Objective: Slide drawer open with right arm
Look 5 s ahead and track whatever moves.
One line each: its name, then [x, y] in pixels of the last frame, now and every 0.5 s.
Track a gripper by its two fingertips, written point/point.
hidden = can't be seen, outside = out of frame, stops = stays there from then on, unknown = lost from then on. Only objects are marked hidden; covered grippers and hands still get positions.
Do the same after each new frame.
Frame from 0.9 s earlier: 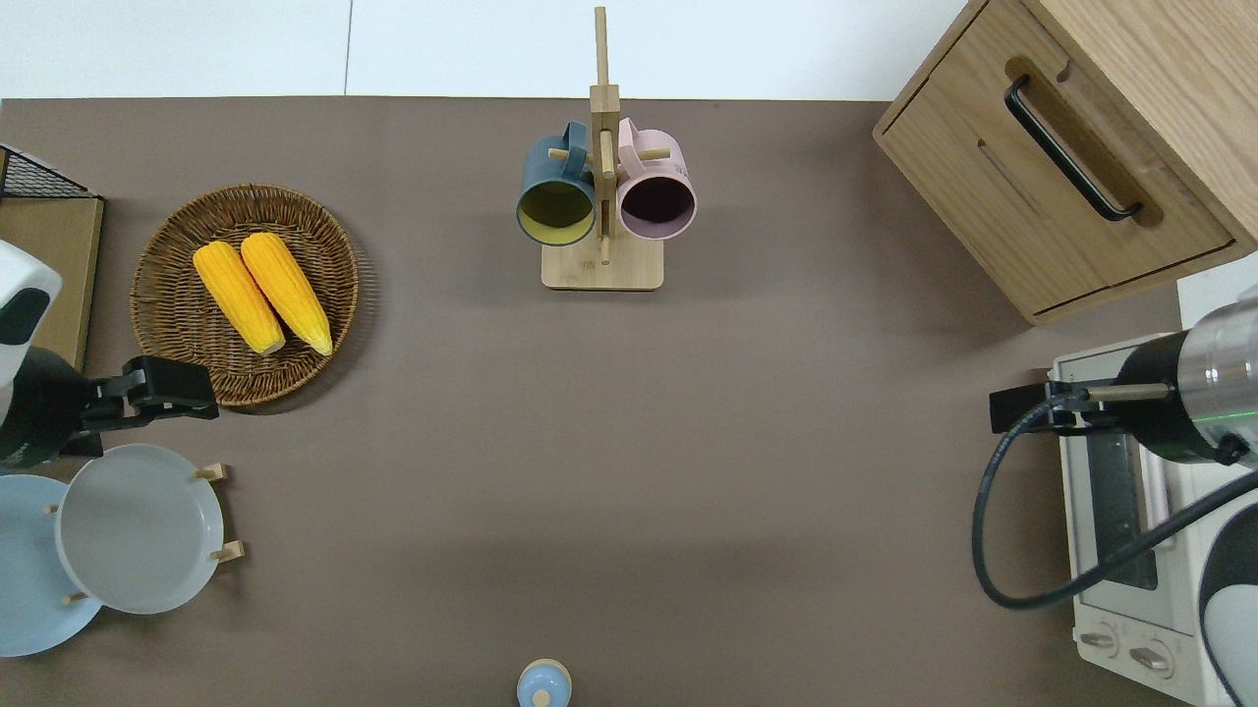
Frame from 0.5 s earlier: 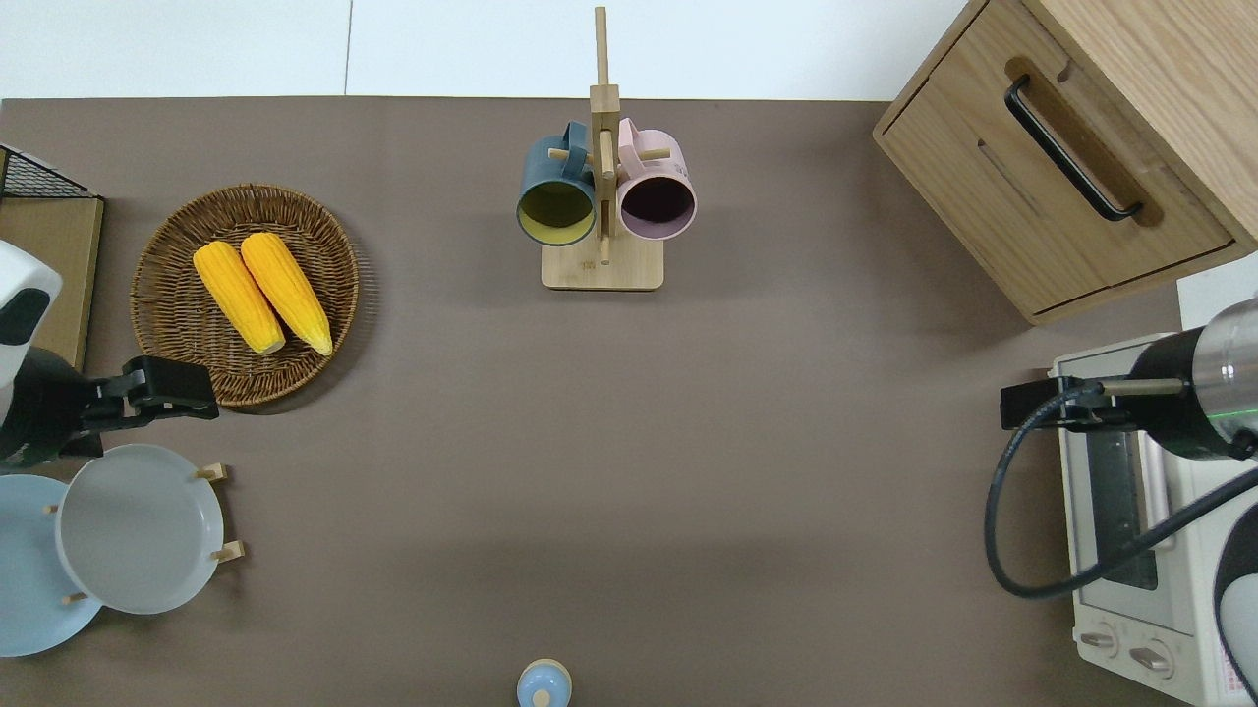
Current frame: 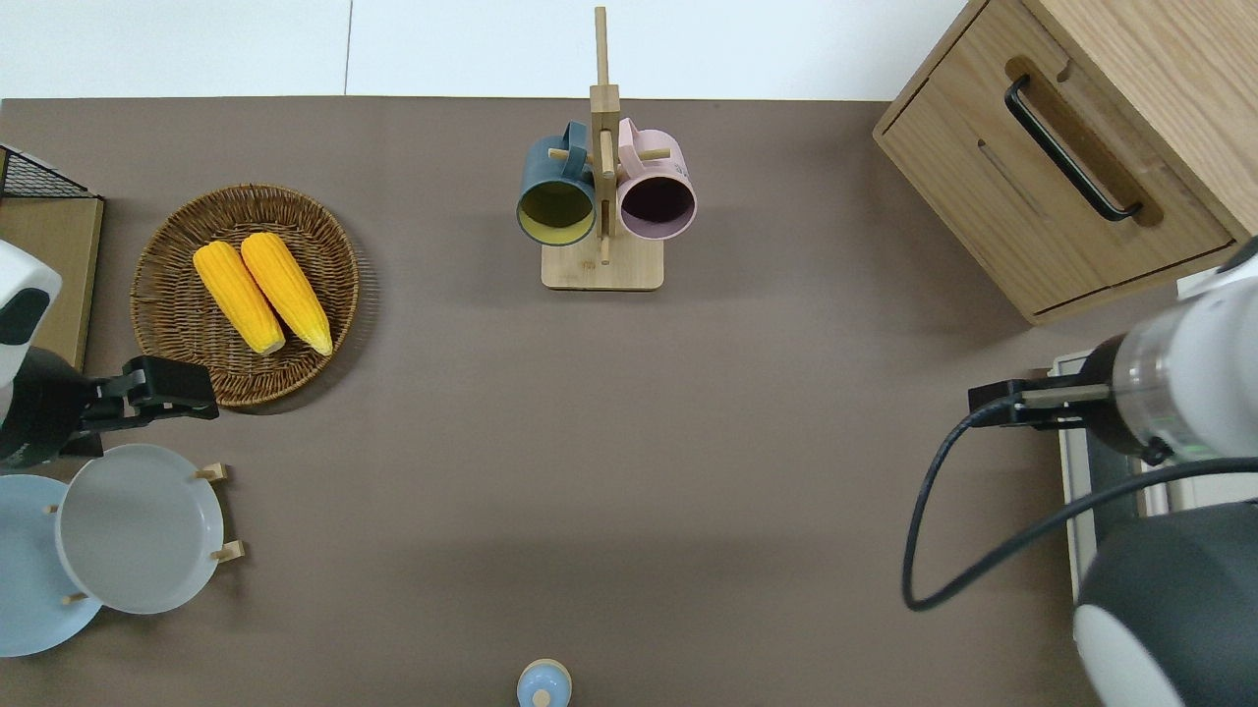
wooden drawer with black handle: [1175, 83] [1175, 83] [1175, 83] [1175, 83] [1175, 83] [1175, 83] [1175, 83] [1175, 83] [1175, 83] [1174, 83] [1150, 99]
robot's right gripper: [1130, 410]/[1013, 410] [1115, 379]/[990, 393] [1099, 337]/[990, 367] [1074, 289]/[998, 326] [1082, 226]/[1016, 265] [1111, 173]/[1048, 214] [1133, 146]/[1072, 187] [1118, 134]/[1078, 162] [1090, 143]/[1077, 151] [1084, 144]/[1071, 152] [1034, 181]/[1022, 189]

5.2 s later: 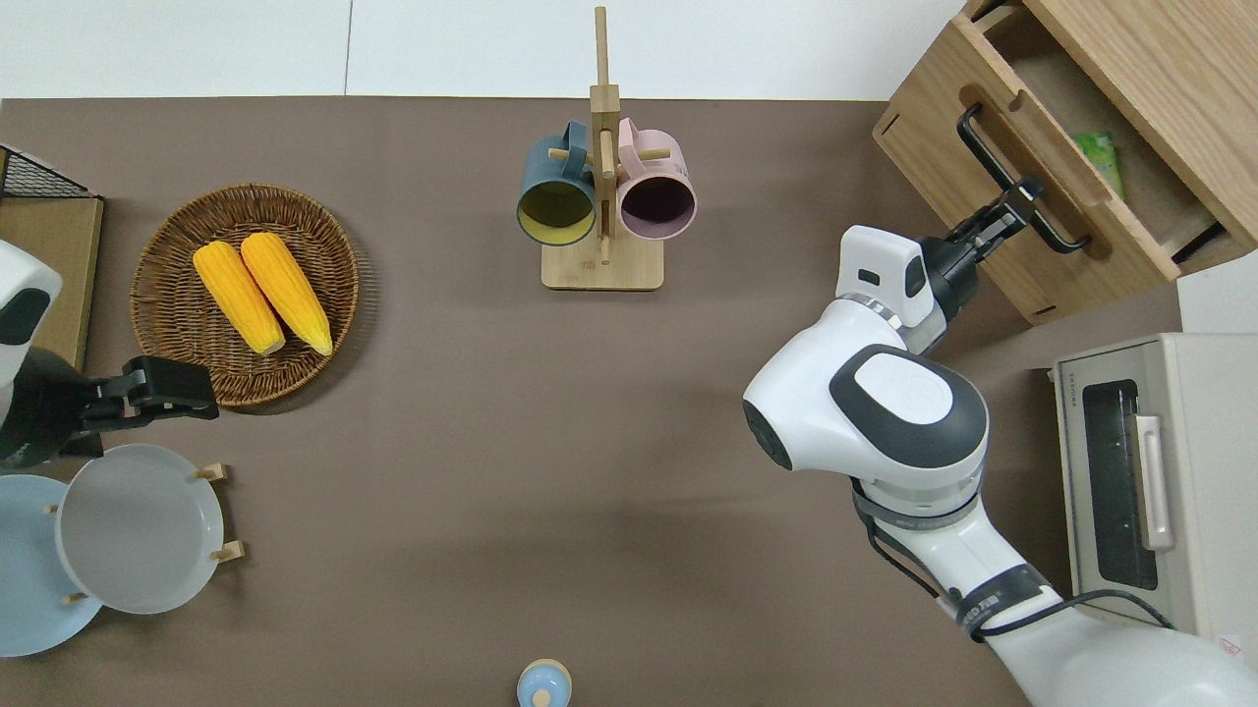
wooden drawer with black handle: [1134, 110] [1050, 169] [1022, 188] [1000, 205] [993, 210] stops
small green packet: [1093, 167] [1003, 231] [973, 254] [948, 273] [940, 281] stops
robot's right gripper: [1013, 198]/[1001, 206] [942, 249]/[931, 256] [891, 289]/[881, 296] [883, 295]/[873, 302] [876, 306]/[865, 312] [877, 302]/[856, 314] [877, 303]/[821, 334] [905, 335]/[826, 369] [988, 382]/[875, 402] [1076, 408]/[955, 409] [1098, 411]/[989, 397]

